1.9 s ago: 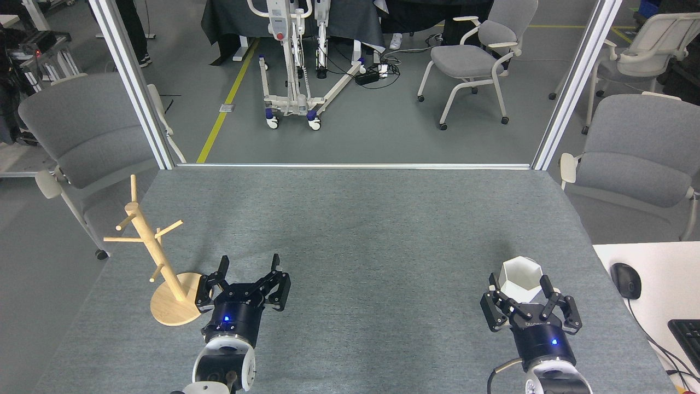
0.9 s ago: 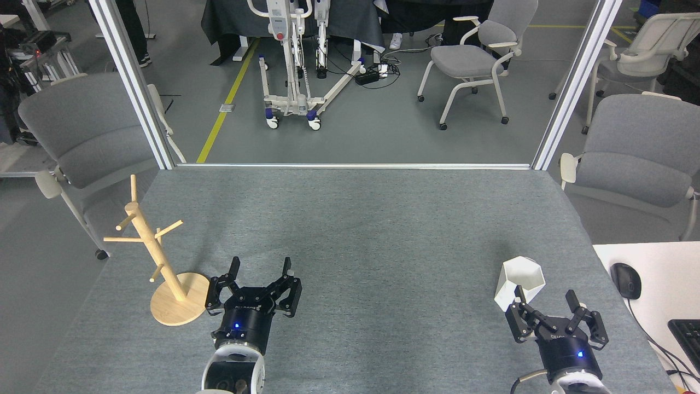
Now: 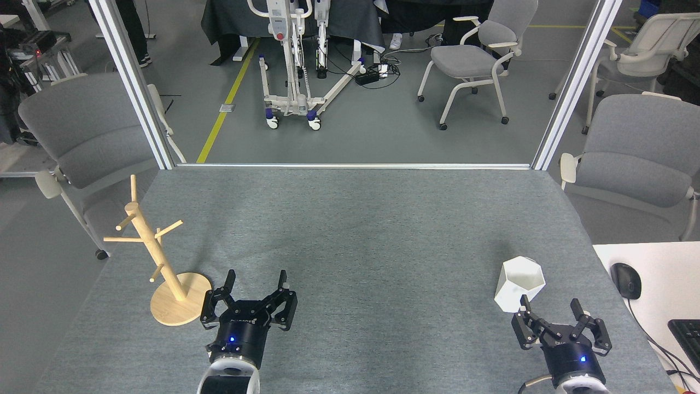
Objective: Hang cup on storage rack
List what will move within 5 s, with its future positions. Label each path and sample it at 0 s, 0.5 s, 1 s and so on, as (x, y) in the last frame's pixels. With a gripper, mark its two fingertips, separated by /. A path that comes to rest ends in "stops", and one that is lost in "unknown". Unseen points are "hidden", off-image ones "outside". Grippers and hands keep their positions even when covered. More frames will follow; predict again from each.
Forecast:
white hexagonal cup: (520, 283) (520, 283) (520, 283) (520, 283) (520, 283) (520, 283) (520, 283) (519, 283) (518, 281) (514, 278) (528, 254)
robot's left gripper: (237, 270)/(284, 270) (238, 270)/(285, 270) (235, 269)/(282, 270) (235, 273)/(281, 273) (236, 273)/(282, 274) (240, 268)/(286, 269) (240, 269)/(286, 270) (240, 270)/(286, 271) (240, 269)/(286, 269) (240, 267)/(286, 268) (252, 267)/(298, 272)
robot's right gripper: (573, 302)/(527, 299) (557, 296)/(512, 295) (553, 289)/(509, 287) (551, 289)/(508, 287) (549, 285)/(506, 282) (548, 283)/(505, 280) (545, 274)/(503, 271) (542, 271)/(501, 267) (535, 273)/(497, 270) (521, 270)/(505, 269) (528, 246)/(511, 245)

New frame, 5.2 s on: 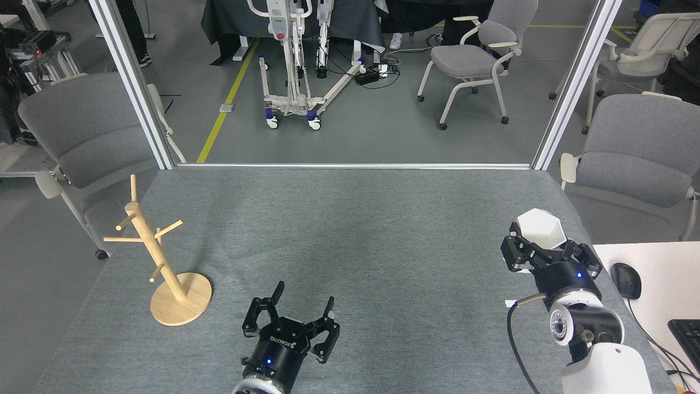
white hexagonal cup: (537, 239) (506, 226) (463, 235) (438, 246) (425, 249) (412, 249) (404, 250) (402, 253) (403, 256) (406, 261) (397, 269)
robot's left gripper: (288, 283)/(333, 297) (382, 284)/(422, 319) (408, 261)/(445, 297) (411, 254)/(448, 288) (417, 245)/(454, 278) (396, 250)/(433, 277) (402, 248)/(428, 266) (414, 258)/(414, 258) (416, 262)/(416, 262) (418, 266)/(418, 266) (414, 275)/(414, 275)
robot's right gripper: (544, 228)/(527, 227) (511, 210)/(498, 208) (471, 225)/(459, 223) (445, 235)/(434, 234) (435, 238)/(429, 237) (411, 242)/(406, 241) (409, 244)/(399, 243) (411, 245)/(400, 244) (433, 251)/(383, 247) (434, 237)/(382, 233) (436, 223)/(384, 217)

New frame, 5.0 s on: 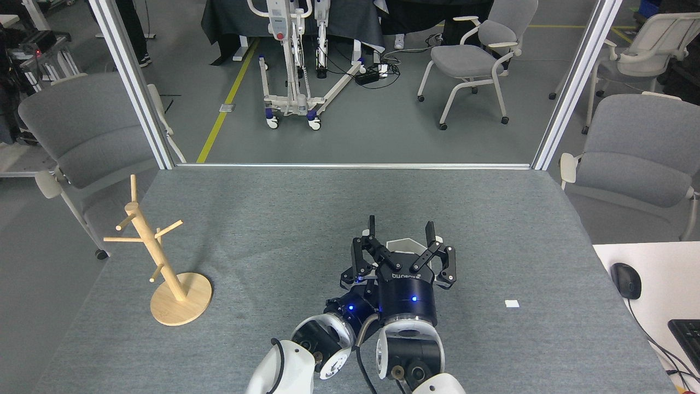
white hexagonal cup: (402, 267) (321, 291) (166, 321) (47, 305) (59, 274) (87, 259) (104, 258) (118, 264) (118, 265) (121, 267) (124, 268)
robot's left gripper: (415, 273)/(415, 273) (341, 285)/(341, 285) (176, 326)/(176, 326) (65, 292)/(65, 292) (76, 262)/(76, 262) (98, 252)/(98, 252) (118, 251)/(118, 251) (110, 260)/(148, 263) (95, 264)/(149, 266) (95, 272)/(148, 273) (96, 282)/(149, 283)
robot's right gripper: (432, 226)/(379, 220) (541, 238)/(496, 233) (557, 281)/(510, 278) (555, 283)/(507, 280) (553, 278)/(507, 275) (551, 284)/(505, 281) (543, 284)/(498, 280) (538, 279)/(493, 274) (534, 276)/(489, 271) (528, 270)/(484, 265) (529, 267)/(485, 263)

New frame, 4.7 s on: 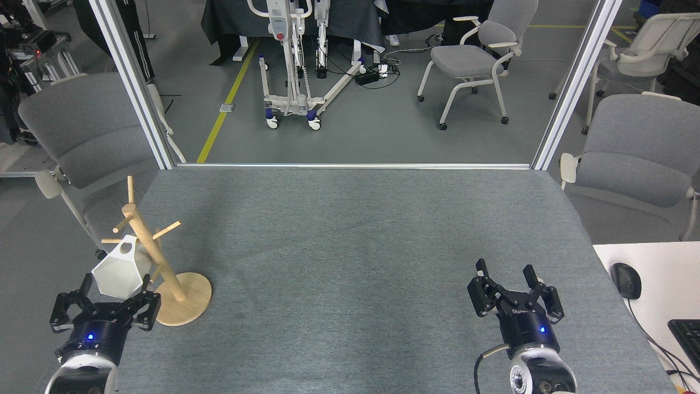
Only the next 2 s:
robot's left gripper: (95, 273)/(148, 275) (98, 290)/(150, 291) (172, 316)/(218, 319) (253, 246)/(297, 249) (269, 250)/(316, 254)

